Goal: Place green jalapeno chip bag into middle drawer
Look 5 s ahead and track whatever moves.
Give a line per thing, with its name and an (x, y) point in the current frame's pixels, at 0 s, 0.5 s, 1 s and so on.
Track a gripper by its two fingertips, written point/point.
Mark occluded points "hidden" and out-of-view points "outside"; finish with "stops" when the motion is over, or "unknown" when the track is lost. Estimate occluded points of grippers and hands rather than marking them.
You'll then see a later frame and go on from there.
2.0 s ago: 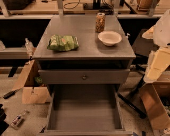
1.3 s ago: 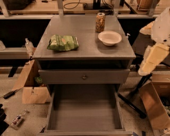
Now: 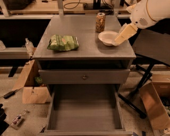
robot gripper: (114, 44)/(127, 9) (97, 41)/(109, 9) (80, 39)/(90, 9) (66, 44)/(74, 18) (58, 49)/(64, 29) (54, 51)/(58, 38) (55, 49)/(57, 42) (55, 47)/(57, 42) stops

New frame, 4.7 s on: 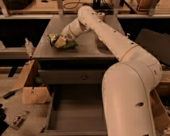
green jalapeno chip bag: (62, 41) (62, 41) (62, 41) (64, 38) (66, 31) (73, 39) (80, 46) (84, 54) (83, 65) (82, 75) (85, 88)
robot gripper: (56, 46)/(57, 42) (56, 46)/(57, 42) (56, 46)/(57, 42) (57, 42)/(58, 38) (59, 36)/(60, 32) (64, 40)/(66, 36) (70, 45)/(71, 41) (74, 52)/(75, 48) (74, 62)/(75, 59) (75, 72)/(76, 70) (79, 86)/(79, 83)

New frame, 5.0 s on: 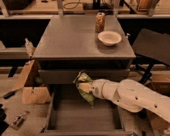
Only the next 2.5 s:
green jalapeno chip bag: (85, 88) (88, 99) (86, 103) (84, 105) (82, 101) (80, 98)
robot gripper: (79, 86)/(79, 83) (81, 97)/(82, 94) (80, 102)/(81, 99) (78, 104)/(78, 101) (75, 106)/(77, 97) (73, 108)/(75, 94)

